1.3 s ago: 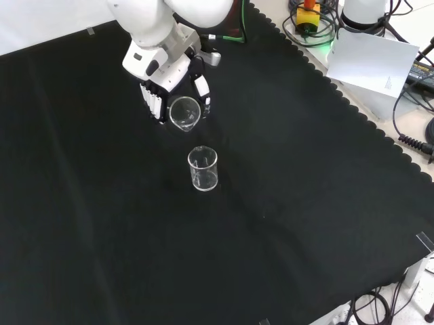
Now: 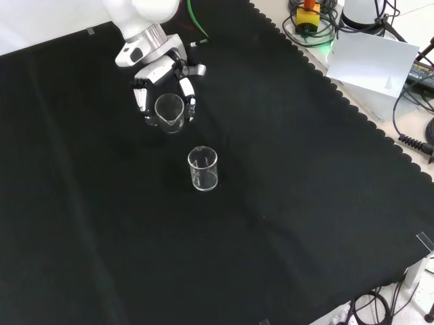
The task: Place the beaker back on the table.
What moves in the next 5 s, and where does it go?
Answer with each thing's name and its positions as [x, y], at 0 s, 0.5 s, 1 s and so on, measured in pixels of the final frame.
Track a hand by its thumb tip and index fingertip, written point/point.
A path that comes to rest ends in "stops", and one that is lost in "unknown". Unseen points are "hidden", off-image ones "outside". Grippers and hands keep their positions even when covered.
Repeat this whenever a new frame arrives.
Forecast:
clear glass beaker: [170, 114] [171, 124] [173, 134] [175, 137] [176, 139] [176, 138] [172, 136] stops
white five-fingered robot hand: [190, 121]/[154, 125] [191, 129]/[155, 134] [193, 139]/[157, 144] [195, 143]/[160, 148] [196, 145]/[160, 149] [195, 143]/[160, 147] [191, 141]/[157, 144] [187, 140]/[154, 145] [188, 139]/[151, 145] [190, 130]/[146, 134] [193, 119]/[145, 123]

